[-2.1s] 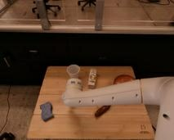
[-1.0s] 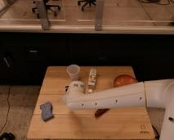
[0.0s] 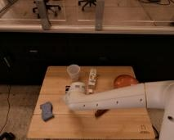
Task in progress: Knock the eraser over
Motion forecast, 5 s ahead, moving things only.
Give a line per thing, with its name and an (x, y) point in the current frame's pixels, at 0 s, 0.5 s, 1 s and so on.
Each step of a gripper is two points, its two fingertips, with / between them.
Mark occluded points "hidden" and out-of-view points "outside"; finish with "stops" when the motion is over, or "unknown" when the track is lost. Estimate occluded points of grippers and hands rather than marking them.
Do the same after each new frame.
robot's right gripper: (68, 106)/(64, 102) (68, 105)/(63, 100) (67, 104)/(64, 100) (67, 103)/(63, 99) (67, 102)/(63, 99) (67, 101)/(63, 97) (65, 101)/(62, 97) (64, 100)/(62, 98) (63, 101)/(61, 99) stops

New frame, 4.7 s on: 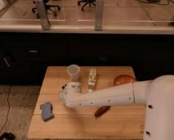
robot's right gripper: (64, 101)/(59, 97) (63, 100)/(61, 98) (62, 100)/(61, 98) (63, 101)/(60, 98) (63, 100)/(59, 97) (62, 99)/(60, 97) (61, 98)/(60, 97) (62, 98)/(60, 96) stops

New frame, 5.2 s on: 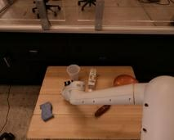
robot's right gripper: (63, 97)/(60, 95) (63, 96)/(61, 94) (63, 96)/(61, 94) (63, 95)/(60, 93) (63, 95)/(60, 92) (64, 94)/(60, 92) (65, 94)/(61, 91) (66, 93)/(61, 90) (67, 92)/(62, 89) (70, 93)/(60, 87) (68, 90)/(63, 87)

